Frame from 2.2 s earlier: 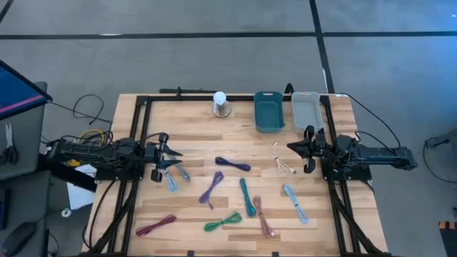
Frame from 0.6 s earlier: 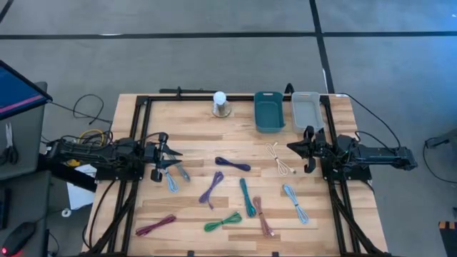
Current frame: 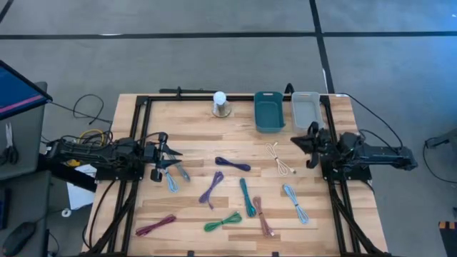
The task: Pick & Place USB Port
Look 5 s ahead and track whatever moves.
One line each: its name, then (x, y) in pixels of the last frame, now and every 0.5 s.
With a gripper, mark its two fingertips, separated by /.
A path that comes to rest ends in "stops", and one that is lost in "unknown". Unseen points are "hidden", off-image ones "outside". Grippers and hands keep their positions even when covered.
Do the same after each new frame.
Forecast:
white coiled cable: (281, 161) (281, 161) (281, 161) (281, 161) (281, 161) (281, 161) (280, 156) (278, 148) (281, 136) (300, 114) (309, 104)
robot's right gripper: (291, 138)/(291, 137) (295, 136)/(295, 136) (289, 141)/(289, 141) (286, 155)/(288, 153) (280, 160)/(283, 156) (274, 165)/(279, 159) (275, 165)/(278, 162) (275, 158)/(275, 158) (283, 141)/(283, 141) (303, 118)/(303, 118) (312, 109)/(312, 109)

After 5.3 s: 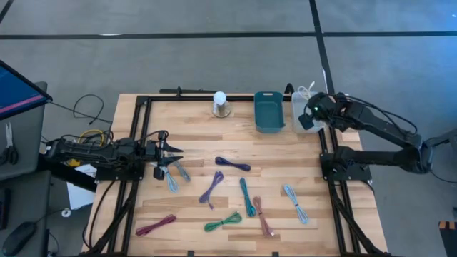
white coiled cable: (311, 101) (308, 108) (306, 112) (305, 116) stops
robot's left gripper: (183, 152)/(183, 157) (184, 152)/(184, 157) (186, 154)/(186, 159) (186, 154)/(186, 159) (186, 154)/(186, 159) (186, 154)/(186, 159) (186, 154)/(186, 159) (189, 151)/(190, 156) (200, 150)/(200, 155) (209, 145)/(209, 150) (221, 142)/(221, 149)
robot's right gripper: (314, 107)/(314, 107) (308, 109)/(308, 109) (309, 111)/(309, 111) (308, 113)/(308, 113) (306, 114)/(309, 112) (277, 116)/(279, 114) (259, 115)/(260, 113) (262, 139)/(262, 139) (275, 149)/(275, 149) (278, 154)/(278, 154) (277, 151)/(277, 151)

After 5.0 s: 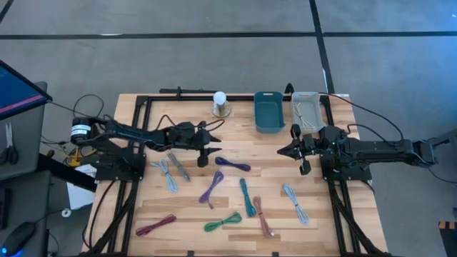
dark purple coiled cable: (233, 164) (233, 164) (233, 164) (233, 164) (234, 161) (236, 158) (242, 142) (250, 118) (264, 109) (269, 107) (271, 109)
robot's left gripper: (221, 142)/(222, 150) (227, 151)/(226, 160) (227, 160)/(226, 168) (228, 161)/(227, 169) (228, 164)/(228, 166) (229, 162)/(229, 163) (238, 145)/(238, 145) (243, 118)/(243, 118) (261, 110)/(261, 111) (266, 111)/(267, 111) (265, 111)/(266, 111)
robot's right gripper: (277, 152)/(277, 151) (277, 151)/(277, 151) (278, 149)/(278, 149) (278, 149)/(278, 149) (278, 149)/(278, 149) (278, 149)/(278, 149) (278, 147)/(278, 147) (280, 148)/(280, 148) (287, 150)/(287, 150) stops

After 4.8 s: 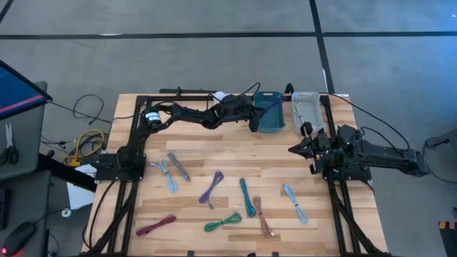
dark purple coiled cable: (271, 106) (271, 113) (271, 116) stops
robot's left gripper: (266, 112)/(266, 112) (265, 110)/(266, 112) (267, 114)/(268, 117) (243, 122)/(243, 122) (208, 136)/(208, 137) (197, 144)/(197, 144) (196, 147)/(196, 148) stops
robot's right gripper: (288, 150)/(288, 150) (288, 150)/(288, 150) (288, 150)/(288, 150) (288, 151)/(288, 151) (288, 151)/(288, 151) (288, 151)/(288, 151) (287, 152)/(287, 152) (287, 153)/(287, 153) (288, 148)/(288, 148) (290, 145)/(290, 145) (291, 141)/(291, 141)

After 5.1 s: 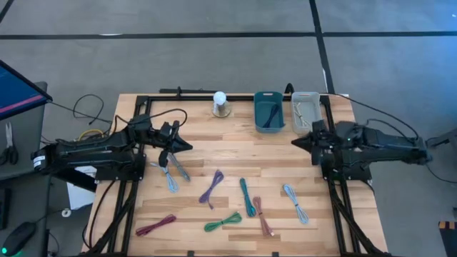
light blue coiled cable: (296, 203) (296, 203) (296, 203) (296, 203) (296, 203) (296, 203) (300, 192) (304, 168) (305, 142) (306, 116) (306, 116)
robot's right gripper: (291, 143)/(291, 143) (295, 166)/(295, 166) (304, 187)/(304, 187) (293, 201)/(296, 198) (289, 203)/(295, 197) (294, 199)/(294, 198) (290, 189)/(290, 189) (304, 156)/(304, 156) (311, 118)/(311, 118) (307, 104)/(307, 104) (305, 108)/(305, 108)

